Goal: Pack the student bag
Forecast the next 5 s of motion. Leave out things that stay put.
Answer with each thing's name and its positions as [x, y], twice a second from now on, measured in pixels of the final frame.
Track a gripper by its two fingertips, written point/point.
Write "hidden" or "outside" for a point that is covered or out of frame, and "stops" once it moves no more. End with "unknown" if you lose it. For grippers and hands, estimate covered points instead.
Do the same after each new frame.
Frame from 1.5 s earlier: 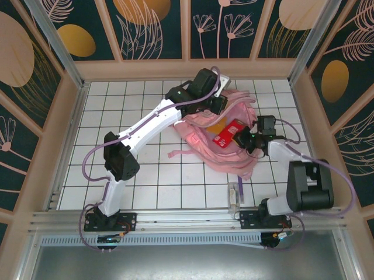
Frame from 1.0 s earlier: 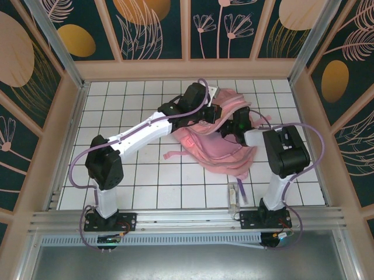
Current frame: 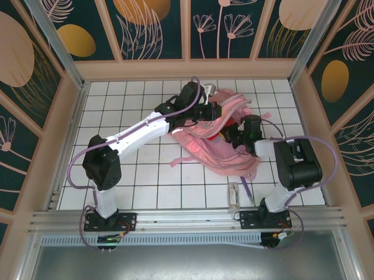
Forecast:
pink backpack: [215, 132] [213, 134] [212, 136] [210, 137] [199, 137] [188, 136] [177, 136] [173, 139] [169, 141] [167, 135] [172, 136]
robot's left gripper: [220, 111]/[221, 111] [211, 115]/[211, 115] [187, 93]/[196, 95] [192, 99]/[200, 102] [171, 120]/[179, 123] [164, 135]/[171, 140] [161, 148]/[164, 158] [164, 150]/[167, 163] [165, 157]/[167, 176] [166, 154]/[166, 154] [172, 151]/[172, 151]
robot's right gripper: [220, 132]/[220, 132] [200, 121]/[203, 128] [222, 126]/[229, 138] [248, 131]/[257, 142] [239, 139]/[243, 143] [204, 108]/[208, 111] [219, 121]/[224, 124] [198, 151]/[205, 154] [193, 149]/[198, 150] [192, 145]/[198, 146] [181, 152]/[188, 151]

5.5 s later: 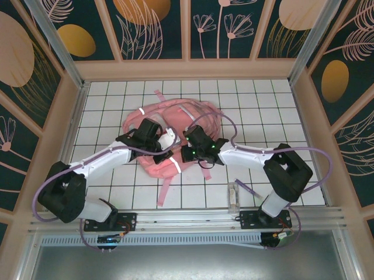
pink backpack: [172, 136] [174, 133] [169, 122] [153, 117] [159, 128] [159, 130] [160, 131] [165, 131] [171, 125] [170, 126] [165, 128]
robot's left gripper: [171, 152]/[171, 152] [170, 146]/[170, 146] [146, 129]/[147, 130] [151, 126]/[151, 126] [155, 139]/[155, 139] [155, 141]/[155, 141] [155, 143]/[155, 143] [154, 141]/[154, 142] [139, 105]/[147, 108] [141, 147]/[157, 138] [146, 141]/[146, 140]
robot's right gripper: [184, 153]/[185, 153] [203, 144]/[204, 144] [215, 143]/[215, 143] [195, 134]/[201, 133] [196, 126]/[201, 120] [197, 135]/[200, 130] [195, 137]/[197, 133] [202, 138]/[202, 138] [191, 155]/[192, 155] [170, 156]/[170, 156] [162, 160]/[162, 160]

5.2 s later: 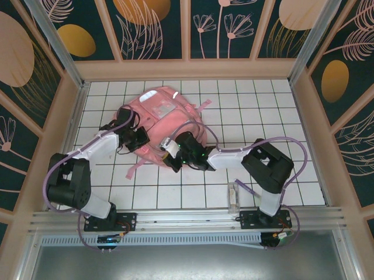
pink backpack: [164, 128] [159, 122] [178, 127] [181, 129] [180, 129] [180, 128] [181, 126] [179, 124] [173, 126] stops
robot's left gripper: [145, 141]/[145, 141] [145, 136]/[145, 136] [147, 125]/[154, 123] [132, 143]/[150, 136] [143, 146]/[149, 143] [148, 141]/[148, 141] [150, 137]/[150, 137] [129, 119]/[139, 115] [129, 144]/[140, 137] [141, 142]/[141, 142] [142, 144]/[142, 144]
robot's right gripper: [164, 159]/[164, 159] [189, 144]/[189, 144] [183, 154]/[183, 154] [168, 155]/[168, 155] [159, 158]/[159, 158] [173, 155]/[173, 154] [202, 151]/[202, 151] [184, 154]/[184, 154] [158, 153]/[158, 153] [156, 156]/[156, 156] [184, 150]/[184, 150]

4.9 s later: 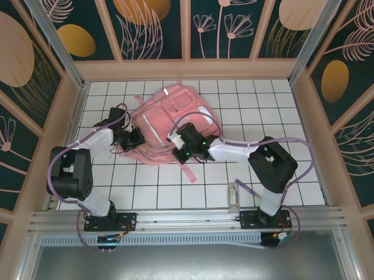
pink backpack: [174, 127] [174, 127] [174, 127] [174, 126] [176, 126] [183, 129] [184, 129] [187, 129] stops
robot's left gripper: [143, 143]/[143, 143] [144, 144]/[144, 144] [153, 127]/[166, 129] [166, 137]/[180, 141] [181, 130]/[181, 130] [193, 128]/[193, 128] [196, 129]/[196, 129] [198, 125]/[198, 125] [199, 124]/[199, 124] [199, 127]/[199, 127] [200, 127]/[200, 127]
robot's right gripper: [175, 153]/[175, 152] [194, 147]/[197, 145] [211, 124]/[232, 115] [222, 123]/[243, 117] [202, 147]/[213, 133] [196, 149]/[200, 134] [195, 143]/[196, 138] [193, 147]/[194, 144] [201, 142]/[203, 132] [197, 143]/[198, 138] [194, 149]/[194, 148]

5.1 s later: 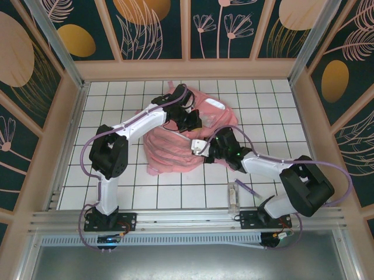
pink backpack: [188, 131] [191, 128] [191, 128] [191, 128] [190, 128] [190, 128] [189, 128] [191, 128] [195, 131] [199, 136] [201, 136]
robot's left gripper: [200, 127]/[200, 127] [203, 123]/[203, 123] [204, 125]/[205, 125] [204, 126]/[204, 126] [203, 128]/[205, 127] [174, 127]/[179, 129] [183, 139]/[188, 143] [183, 141]/[183, 141] [180, 148]/[180, 148] [185, 149]/[185, 149] [172, 144]/[172, 144]
robot's right gripper: [193, 150]/[193, 149] [175, 165]/[176, 157] [204, 151]/[206, 141] [201, 152]/[200, 143] [195, 143]/[195, 143] [195, 139]/[195, 138] [194, 138]/[194, 138] [195, 138]/[195, 138] [201, 149]/[201, 139] [193, 148]/[193, 147] [198, 153]/[198, 142]

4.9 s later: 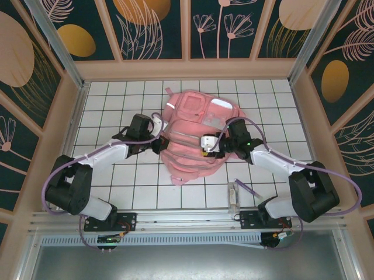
pink backpack: [200, 135] [206, 141] [205, 141] [205, 141] [206, 139] [207, 135] [206, 136] [205, 136] stops
clear plastic stationery case: [233, 197] [233, 197] [233, 197] [233, 197] [233, 197] [233, 197] [228, 190] [222, 183] [216, 176] [209, 139] [205, 132]
robot's left gripper: [169, 142]/[169, 142] [182, 147]/[182, 147] [175, 143]/[175, 143] [167, 135]/[173, 145] [193, 144]/[192, 159] [199, 143]/[199, 144] [197, 130]/[197, 130] [193, 123]/[193, 123] [188, 125]/[188, 125] [193, 126]/[193, 126] [191, 127]/[191, 128]
robot's right gripper: [201, 151]/[201, 142] [187, 147]/[188, 144] [192, 151]/[192, 150] [199, 144]/[204, 128] [243, 111]/[263, 119] [242, 152]/[257, 164] [228, 187]/[245, 194] [228, 195]/[238, 196] [213, 168]/[222, 171] [212, 125]/[217, 137] [234, 135]/[243, 150]

